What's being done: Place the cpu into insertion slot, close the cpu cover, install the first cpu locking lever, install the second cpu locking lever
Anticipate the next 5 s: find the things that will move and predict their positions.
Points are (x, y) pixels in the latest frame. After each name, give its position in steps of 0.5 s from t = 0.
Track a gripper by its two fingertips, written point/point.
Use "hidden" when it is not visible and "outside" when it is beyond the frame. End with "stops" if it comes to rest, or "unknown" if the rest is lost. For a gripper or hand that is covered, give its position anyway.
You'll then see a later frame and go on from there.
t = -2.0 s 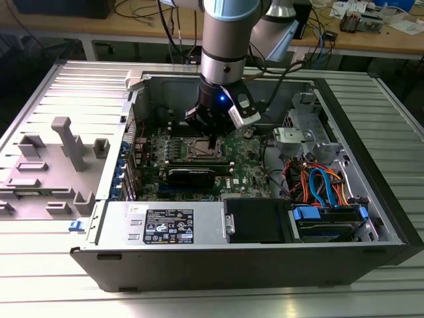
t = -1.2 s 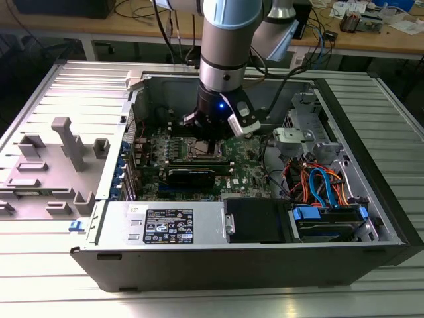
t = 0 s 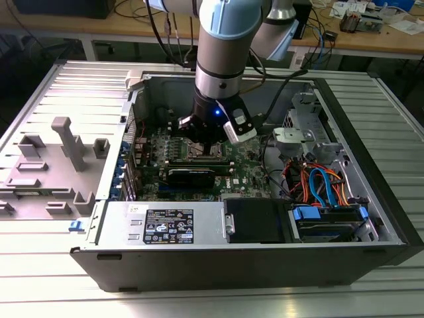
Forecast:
gripper: (207, 151)/(206, 151) (206, 151)/(206, 151) (206, 151)/(206, 151) (206, 151)/(205, 151) (204, 153)/(204, 153) (202, 154)/(202, 154) (201, 155)/(201, 155) (197, 156)/(197, 156) (192, 155)/(192, 155) stops

